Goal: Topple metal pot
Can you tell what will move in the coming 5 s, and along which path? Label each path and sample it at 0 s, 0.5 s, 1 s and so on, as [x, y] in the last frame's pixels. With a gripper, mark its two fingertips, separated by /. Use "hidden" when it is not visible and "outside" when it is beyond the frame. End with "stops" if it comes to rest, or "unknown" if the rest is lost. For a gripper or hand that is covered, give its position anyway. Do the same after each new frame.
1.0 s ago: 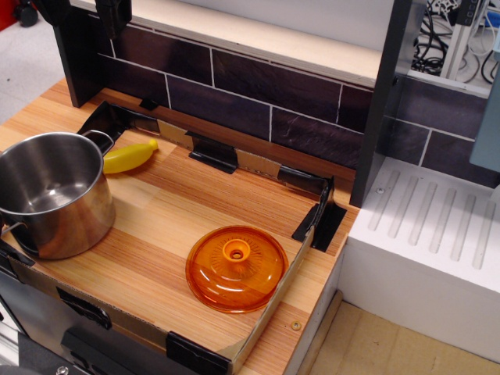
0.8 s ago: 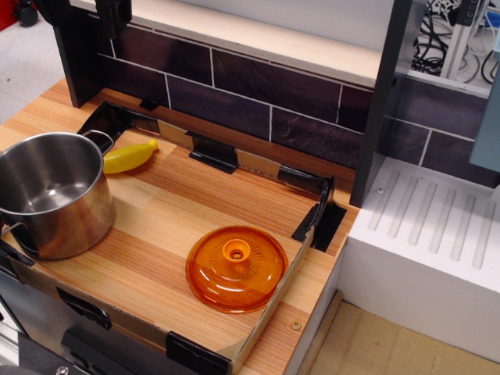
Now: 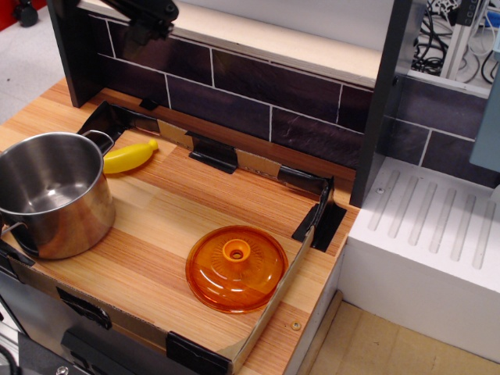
metal pot: [55, 195] [55, 195] [55, 195] [55, 195] [55, 195] [55, 195] [48, 195] [75, 193] [129, 195] [147, 200] [130, 191]
black robot gripper: [81, 6]/[129, 55] [106, 41]/[155, 98] [130, 88]/[171, 142] [100, 117]/[141, 169] [71, 123]/[108, 171] [86, 136]/[99, 153] [83, 138]/[90, 146] [102, 131]/[108, 139] [150, 130]/[159, 138] [152, 139]/[162, 144] [136, 137]/[148, 141]

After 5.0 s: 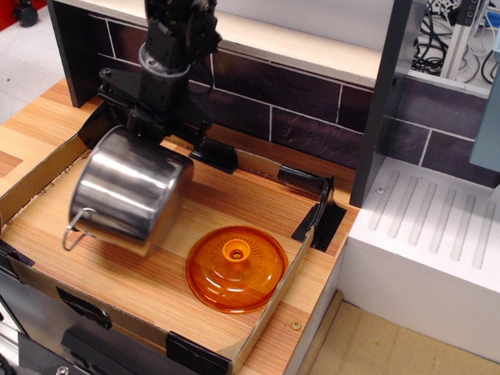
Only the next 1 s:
metal pot: [130, 191] [114, 201] [112, 203]
black robot gripper: [136, 137]/[148, 141] [114, 137]/[149, 151] [102, 105]/[162, 128]

